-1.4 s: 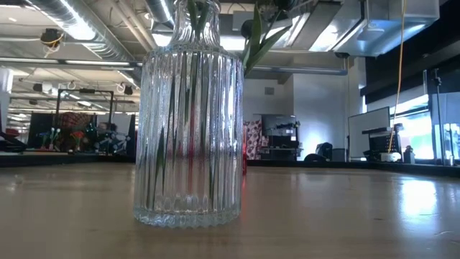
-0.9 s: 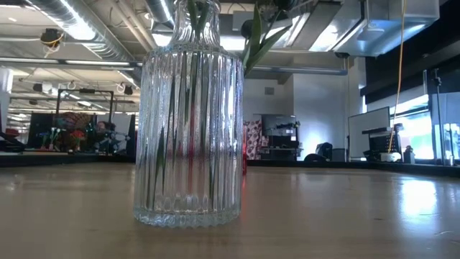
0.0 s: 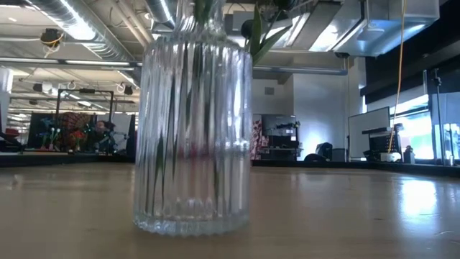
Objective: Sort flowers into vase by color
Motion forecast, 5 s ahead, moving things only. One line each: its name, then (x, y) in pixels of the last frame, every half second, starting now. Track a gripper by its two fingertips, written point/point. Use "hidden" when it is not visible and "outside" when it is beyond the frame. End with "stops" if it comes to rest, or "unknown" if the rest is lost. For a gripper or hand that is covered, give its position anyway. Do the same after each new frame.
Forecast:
flower with green stem: (195, 54) (191, 79) (187, 104) (186, 106) stops
robot's left gripper: outside outside outside outside outside outside (133, 23)/(132, 7) (119, 22)/(113, 5) (126, 75)/(125, 62) stops
robot's right gripper: outside outside outside outside outside outside (364, 8)/(363, 10) (364, 44)/(363, 46) (362, 65)/(361, 67) (413, 38)/(408, 40) (388, 42)/(385, 44)

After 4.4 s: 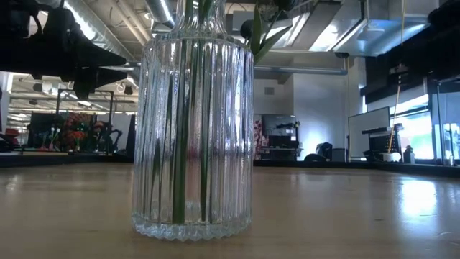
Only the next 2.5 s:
robot's right gripper: (392, 49)/(389, 51) (406, 32)/(401, 35) (379, 55)/(376, 57) (363, 65)/(362, 66) stops

